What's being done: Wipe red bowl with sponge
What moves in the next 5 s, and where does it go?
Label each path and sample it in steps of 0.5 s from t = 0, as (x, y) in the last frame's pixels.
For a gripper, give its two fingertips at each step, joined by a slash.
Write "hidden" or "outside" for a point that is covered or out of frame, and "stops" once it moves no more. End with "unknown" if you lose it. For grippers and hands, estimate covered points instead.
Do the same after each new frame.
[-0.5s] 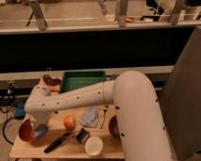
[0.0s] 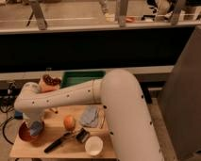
blue sponge: (36, 129) (34, 130) (32, 132) (33, 134) (37, 132) (35, 130) (33, 128) (31, 131) (32, 135) (38, 134) (38, 130)
robot's right gripper: (37, 124)/(34, 126) (32, 125)/(29, 126) (31, 128)/(28, 129) (34, 130)/(31, 131) (37, 127)/(35, 129) (38, 124)/(35, 125) (34, 123)/(31, 125) (30, 128)/(27, 129) (32, 131)/(29, 133) (39, 131)/(36, 132) (42, 125)/(39, 126)

